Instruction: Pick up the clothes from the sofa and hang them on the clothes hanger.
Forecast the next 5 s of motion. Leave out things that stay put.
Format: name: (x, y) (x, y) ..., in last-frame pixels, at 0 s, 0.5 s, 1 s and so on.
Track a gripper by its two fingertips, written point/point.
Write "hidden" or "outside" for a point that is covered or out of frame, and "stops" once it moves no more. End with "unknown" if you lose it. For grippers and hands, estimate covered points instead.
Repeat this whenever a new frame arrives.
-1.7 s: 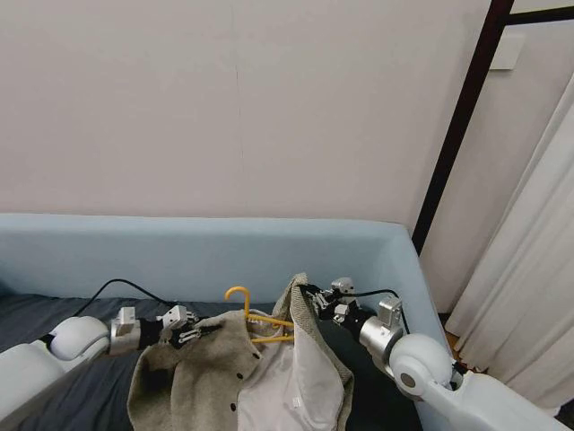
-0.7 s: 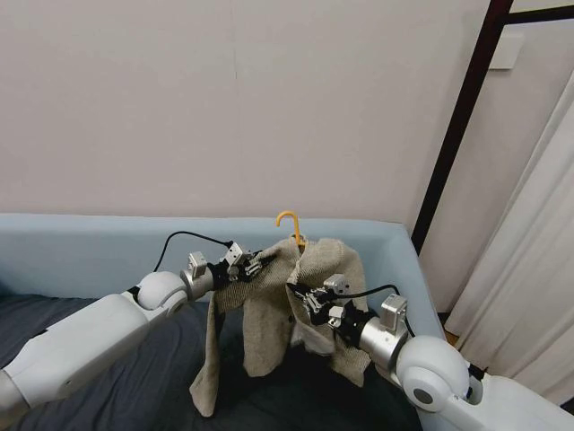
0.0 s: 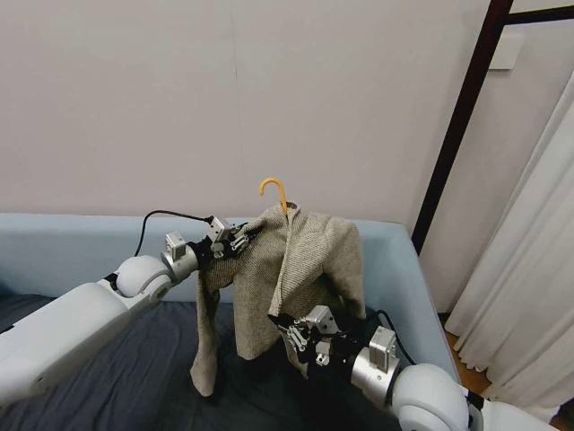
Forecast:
beige tweed jacket: (278, 283) (267, 279) (256, 275) (259, 290) (303, 310) (315, 319) (317, 325) (323, 322) (329, 319) (333, 308) (350, 297)
yellow clothes hanger: (284, 220) (269, 217) (254, 214) (257, 232) (299, 250) (313, 261) (317, 271) (319, 269) (322, 267) (332, 251) (340, 238)
robot's left gripper: (257, 223)/(260, 226) (246, 221)/(249, 223) (222, 218)/(225, 221) (222, 230)/(224, 234) (274, 244)/(275, 248) (284, 253)/(285, 258) (286, 261)/(287, 266) (285, 259)/(287, 264) (268, 237)/(276, 256) (242, 231)/(261, 265) (243, 250)/(275, 269)
robot's right gripper: (273, 316)/(273, 316) (279, 313)/(271, 321) (311, 308)/(289, 332) (375, 239)/(349, 267) (383, 247)/(364, 279) (384, 258)/(368, 290) (358, 272)/(350, 287) (350, 285)/(349, 289) (355, 284)/(353, 287) (362, 270)/(360, 273) (366, 257)/(364, 258)

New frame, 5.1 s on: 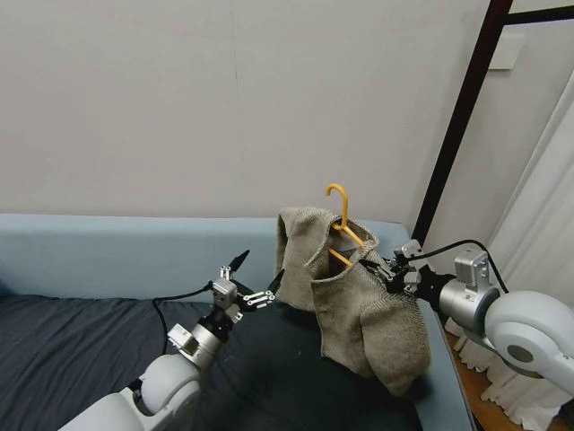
beige tweed jacket: (354, 295) (348, 307) (348, 312) (347, 313) (347, 313) (348, 315) (354, 315) (362, 320) (373, 330) (388, 324) (453, 316)
yellow clothes hanger: (341, 235) (337, 242) (335, 244) (335, 244) (337, 244) (338, 242) (343, 240) (351, 245) (363, 256) (390, 249) (478, 236)
robot's left gripper: (250, 254)/(282, 271) (282, 267)/(311, 284) (297, 269)/(312, 278) (303, 276)/(303, 276) (285, 266)/(285, 266) (283, 278)/(284, 278) (242, 268)/(261, 275) (195, 337)/(231, 342) (162, 397)/(202, 394) (147, 396)/(190, 393) (148, 395)/(191, 392)
robot's right gripper: (365, 258)/(363, 259) (361, 267)/(359, 268) (359, 269)/(356, 270) (360, 269)/(357, 270) (361, 268)/(358, 269) (360, 267)/(357, 268) (367, 266)/(364, 267) (374, 268)/(371, 269) (386, 284)/(383, 285) (400, 279)/(396, 280) (499, 261)/(494, 261)

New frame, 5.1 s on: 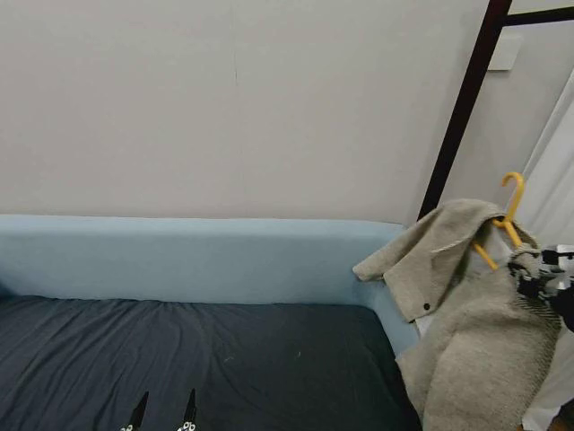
beige tweed jacket: (469, 314) (489, 308) (496, 264) (504, 220) (514, 186) (512, 169) (500, 162) (509, 167) (493, 168) (475, 166) (473, 166)
yellow clothes hanger: (499, 233) (534, 232) (546, 181) (559, 129) (557, 87) (544, 58) (540, 45) (547, 47) (538, 49) (521, 49) (512, 50)
robot's right gripper: (519, 264)/(514, 264) (550, 260)/(545, 259) outside (572, 155)/(567, 156) outside (562, 82)/(557, 83) (552, 63)/(547, 63) (563, 76)/(558, 76) (531, 70)/(526, 70) (519, 79)/(515, 78) (507, 82)/(503, 82)

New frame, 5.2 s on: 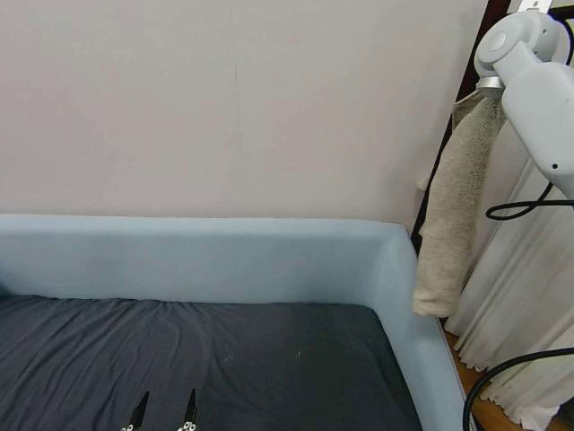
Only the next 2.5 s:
beige tweed jacket: (471, 166) (473, 169) (469, 161) (467, 153) (473, 150) (480, 146)
yellow clothes hanger: (509, 51) (507, 61) (507, 65) stops
robot's right gripper: (505, 83)/(501, 83) (521, 68)/(492, 67) (513, 78)/(466, 74) (489, 157)/(445, 159) (499, 318)/(453, 321) (472, 369)/(426, 373)

